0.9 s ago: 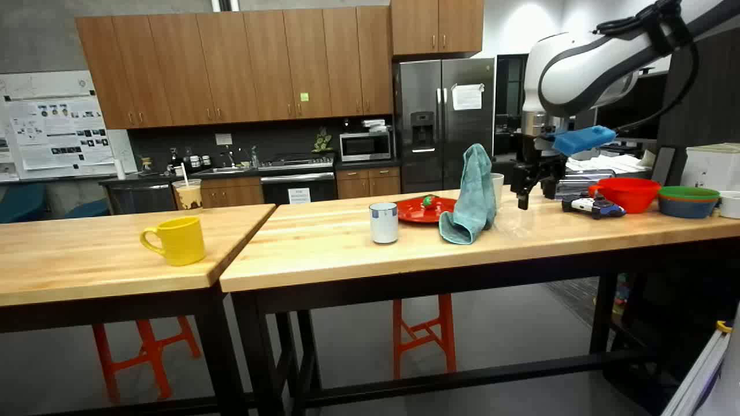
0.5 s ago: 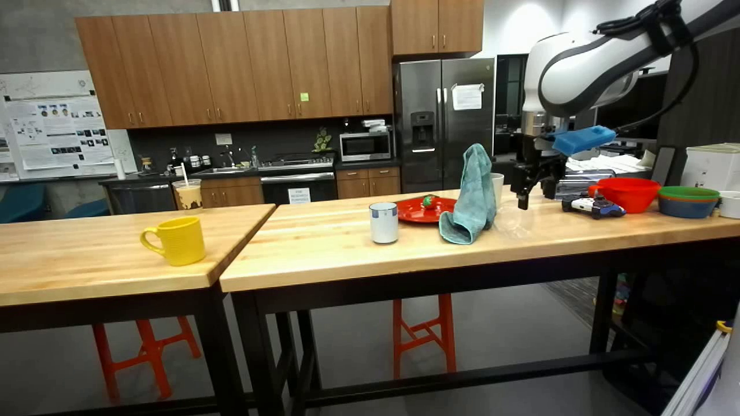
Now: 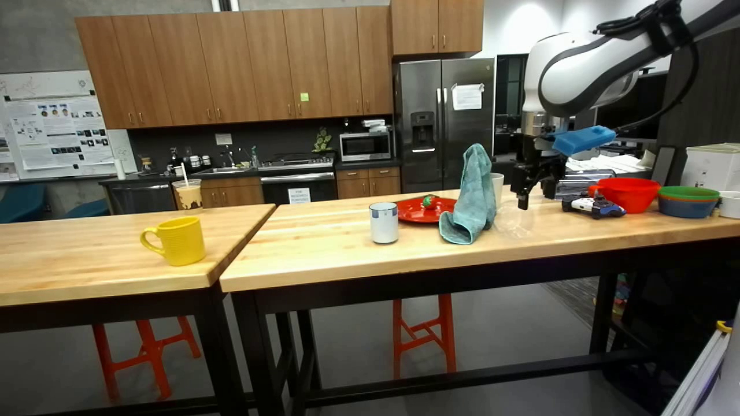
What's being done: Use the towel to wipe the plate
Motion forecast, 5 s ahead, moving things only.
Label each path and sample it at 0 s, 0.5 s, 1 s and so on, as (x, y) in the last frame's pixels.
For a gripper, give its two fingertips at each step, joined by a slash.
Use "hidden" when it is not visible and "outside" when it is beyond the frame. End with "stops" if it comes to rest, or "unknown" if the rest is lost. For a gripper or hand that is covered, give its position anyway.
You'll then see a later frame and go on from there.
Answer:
teal towel: (471, 201) (471, 201) (471, 201) (471, 202) (471, 203) (469, 204) (467, 206) (458, 210) (446, 211) (431, 211) (407, 216)
black robot gripper: (523, 209)/(549, 199) (523, 209)/(549, 199) (490, 198)/(515, 187) (462, 191)/(486, 178) (461, 189)/(472, 180) (458, 186)/(465, 181) (450, 187)/(456, 183) (437, 190)/(442, 187) (420, 190)/(425, 188) (400, 188)/(404, 185) (387, 180)/(391, 177)

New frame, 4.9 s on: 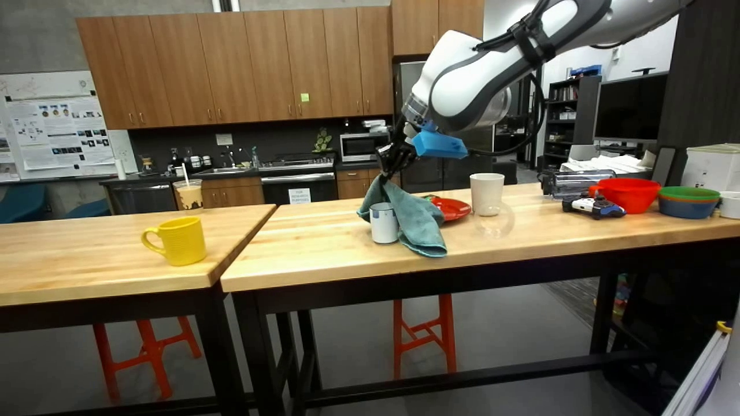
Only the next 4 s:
teal towel: (406, 216) (412, 216) (425, 215) (437, 214) (447, 213) (456, 212) stops
black robot gripper: (383, 179)/(387, 177) (411, 183)/(416, 181) (433, 186)/(438, 184) (454, 189)/(460, 187) (464, 191)/(469, 188) (472, 192)/(478, 189) (476, 191)/(483, 189) (464, 194)/(482, 191) (451, 196)/(478, 192)

